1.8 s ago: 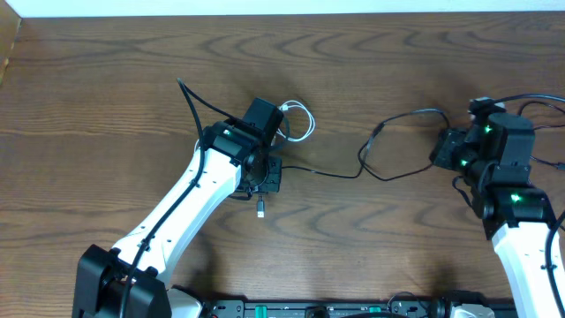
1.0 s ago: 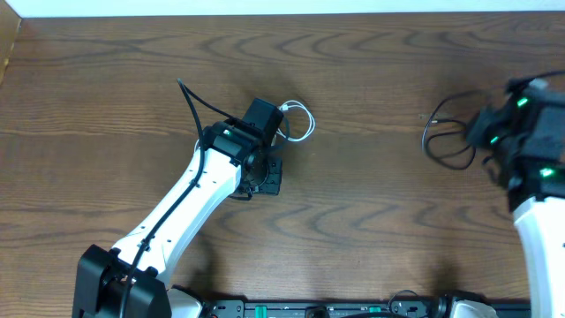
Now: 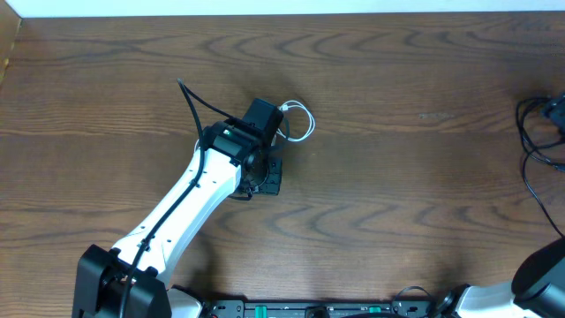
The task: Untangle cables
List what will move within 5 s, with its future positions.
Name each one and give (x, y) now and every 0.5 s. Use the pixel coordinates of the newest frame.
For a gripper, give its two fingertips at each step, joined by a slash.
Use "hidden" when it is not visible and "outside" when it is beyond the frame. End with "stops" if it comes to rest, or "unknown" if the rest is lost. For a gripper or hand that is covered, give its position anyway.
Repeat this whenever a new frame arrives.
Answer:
white cable: (279, 127) (279, 127) (279, 127) (280, 132) (297, 143) (352, 163) (348, 167) (342, 170) (335, 173) (295, 168) (314, 170)
robot's left gripper: (254, 184)/(274, 186) (262, 166)/(282, 168) (256, 126)/(278, 127) (247, 143)/(266, 144) (301, 155)/(302, 155) (341, 167)/(342, 167) (338, 169)/(339, 169) (335, 174)/(336, 174) (271, 181)/(273, 181) (200, 165)/(201, 165) (229, 158)/(230, 158)
robot's right gripper: (550, 104)/outside (469, 108)/(501, 131) (406, 119)/(441, 129) (391, 125)/(427, 131) (392, 125)/(428, 131) (393, 125)/(430, 131) (371, 143)/(400, 143) (377, 158)/(385, 158) (424, 169)/(437, 175) (457, 181)/(461, 184) (457, 181)/(457, 181)

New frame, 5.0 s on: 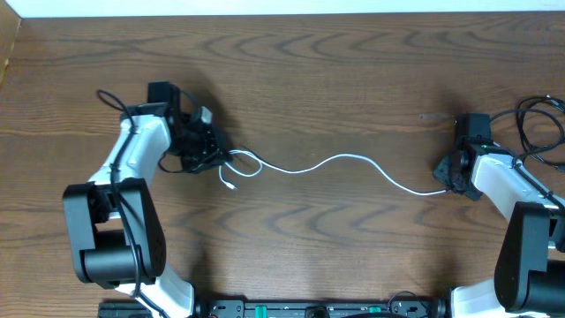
white cable: (314, 170) (332, 170) (364, 181) (364, 181) (363, 193) (368, 200) (368, 200) (367, 202) (365, 204) (364, 201) (372, 184)
robot's left gripper: (229, 158)/(230, 158) (271, 166)/(272, 166) (300, 182)/(301, 182) (301, 184)/(302, 184) (317, 192)/(318, 192) (334, 189)/(335, 190) (332, 189)/(333, 190) (330, 189)/(331, 190) (340, 192)/(341, 192) (340, 192)/(341, 192) (308, 190)/(323, 194)
robot's right gripper: (457, 181)/(457, 181) (457, 181)/(457, 181) (474, 174)/(495, 189) (412, 135)/(434, 144) (369, 152)/(392, 156) (362, 164)/(388, 166) (358, 154)/(383, 154) (352, 178)/(381, 166) (350, 203)/(367, 187) (358, 189)/(358, 189) (371, 178)/(371, 178)

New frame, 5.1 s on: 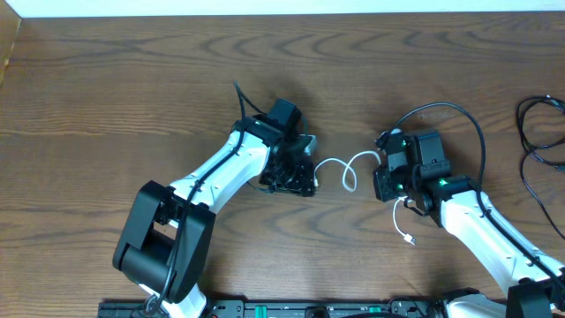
white cable: (373, 180) (418, 122) (508, 110) (534, 140) (537, 148) stops
robot's left gripper: (297, 190)/(313, 193) (277, 188)/(295, 191) (276, 188)/(294, 191) (276, 188)/(294, 191) (276, 188)/(294, 191) (264, 181)/(283, 183) (204, 183)/(238, 173) (190, 215)/(229, 203) (190, 203)/(229, 191) (167, 199)/(210, 189) (166, 199)/(209, 189)
robot's right gripper: (376, 173)/(376, 173) (440, 94)/(440, 94) outside outside (563, 97)/outside (467, 111)/(503, 129) (396, 149)/(435, 154) (398, 177)/(439, 183) (400, 197)/(442, 202) (411, 188)/(456, 189) (411, 188)/(456, 190)

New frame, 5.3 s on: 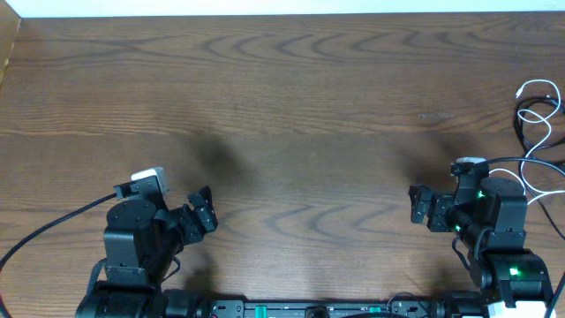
robot's right gripper: (411, 188)/(456, 190) (411, 193)/(456, 195) (414, 195)/(459, 195) (409, 186)/(453, 181) (412, 184)/(457, 178) (411, 181)/(457, 175) (419, 178)/(466, 176) stops

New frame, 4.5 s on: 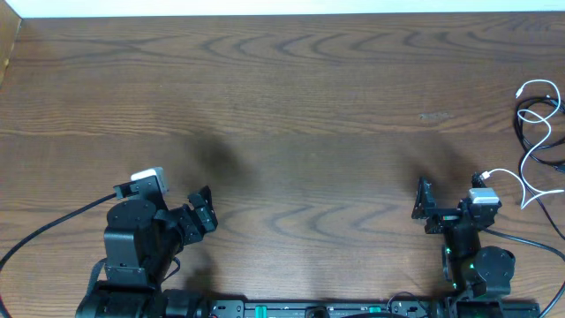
robot's left gripper: (165, 200)/(209, 189) (165, 200)/(208, 189) (163, 190)/(205, 180) (161, 179)/(202, 173) (161, 167)/(207, 169) (172, 169)/(218, 177) (173, 176)/(217, 181) stops

